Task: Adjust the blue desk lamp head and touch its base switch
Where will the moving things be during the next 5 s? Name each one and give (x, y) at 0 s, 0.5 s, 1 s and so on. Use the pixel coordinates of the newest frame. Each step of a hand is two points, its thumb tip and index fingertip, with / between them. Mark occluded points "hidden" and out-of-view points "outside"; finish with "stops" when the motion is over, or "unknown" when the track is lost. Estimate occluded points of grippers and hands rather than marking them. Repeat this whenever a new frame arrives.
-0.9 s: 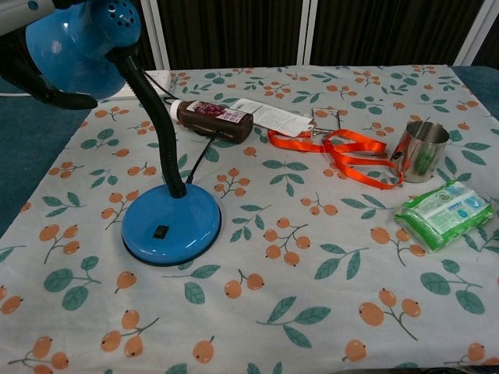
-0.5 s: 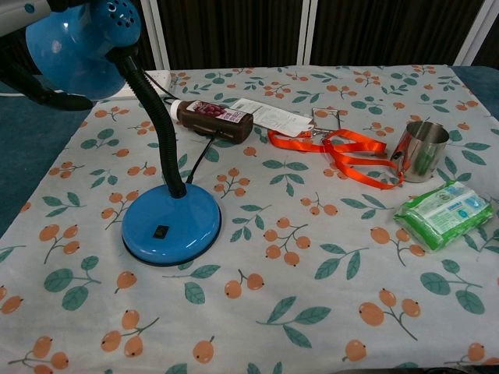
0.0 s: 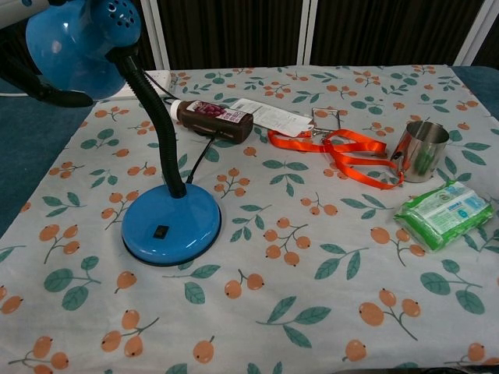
five-fingered robot hand: (90, 101)/(98, 14) (87, 97)/(86, 4) (21, 75)/(23, 0) outside (10, 229)/(56, 157) (57, 243)/(114, 187) (82, 256)/(136, 206) (100, 263)/(150, 220) (105, 264)/(154, 225) (108, 267)/(159, 233) (111, 263)/(162, 231)

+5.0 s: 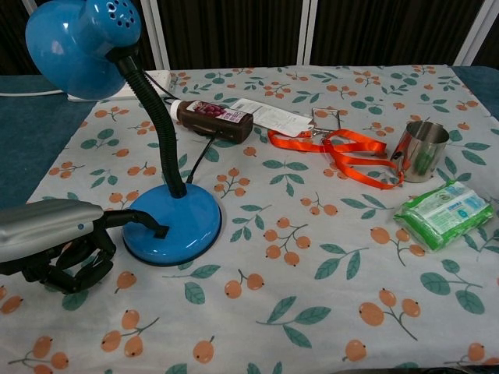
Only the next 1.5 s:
five-fingered robot hand: (111, 263)/(162, 231) (112, 264)/(161, 235) (111, 263)/(157, 224) (64, 212)/(121, 118)

